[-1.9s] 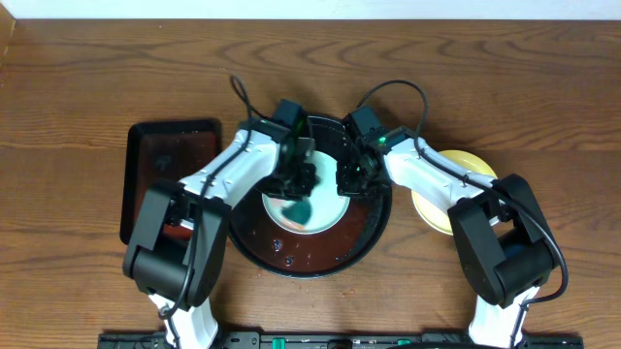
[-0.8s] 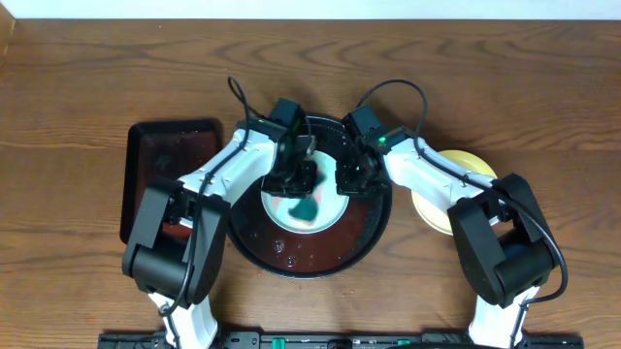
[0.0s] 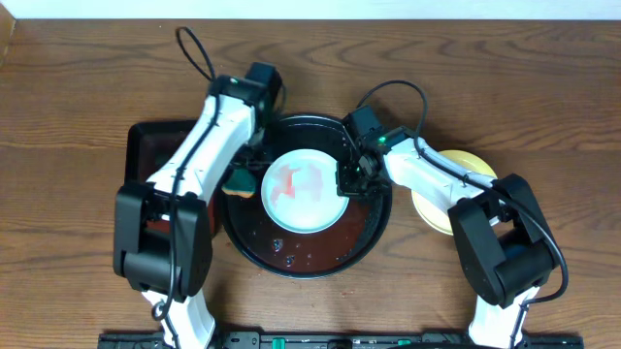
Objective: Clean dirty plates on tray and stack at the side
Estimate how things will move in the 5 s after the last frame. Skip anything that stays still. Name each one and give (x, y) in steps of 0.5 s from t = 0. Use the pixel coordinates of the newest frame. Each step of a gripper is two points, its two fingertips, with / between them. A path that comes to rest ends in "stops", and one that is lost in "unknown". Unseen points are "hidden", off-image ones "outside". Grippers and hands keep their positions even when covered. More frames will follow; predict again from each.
green and orange sponge: (241, 179) (233, 173) (229, 168) (220, 163) (192, 155) (171, 152) (171, 157) (171, 166) (178, 184) stops
pale green plate: (305, 191) (326, 183) (343, 170) (346, 165) (388, 169) (458, 166) (457, 180) (457, 191) stops
robot's left gripper: (237, 166)/(240, 166) (234, 161)/(236, 160) (227, 154)/(230, 153) (227, 153)/(229, 152) (173, 136)/(176, 135) (165, 136)/(168, 135) (165, 135)/(167, 134) (162, 154)/(164, 153) (174, 176)/(178, 174) (165, 188)/(193, 180) (153, 166)/(189, 155)
robot's right gripper: (347, 193)/(347, 193) (371, 173)/(371, 173) (375, 161)/(375, 161) (376, 156)/(376, 156) (429, 154)/(429, 154) (515, 199)/(515, 199) (474, 192)/(501, 204) (388, 165)/(427, 161) (383, 165)/(424, 161) (383, 165)/(424, 161) (433, 132)/(489, 135)

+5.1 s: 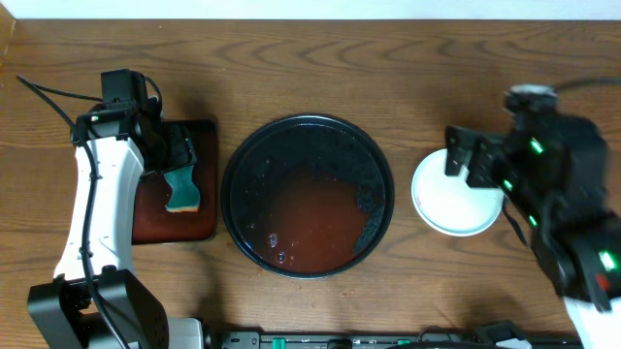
robot's left gripper: (154, 166)/(189, 155) (154, 166)/(190, 155) (154, 166)/(190, 155) (154, 166)/(190, 155) (154, 166)/(190, 155) (154, 166)/(190, 155) (145, 159)/(183, 147) (127, 167)/(174, 160) (171, 194)/(212, 194) stops
robot's right gripper: (448, 130)/(508, 133) (496, 165)/(565, 174) (484, 166)/(546, 170) (450, 197)/(501, 195) stops

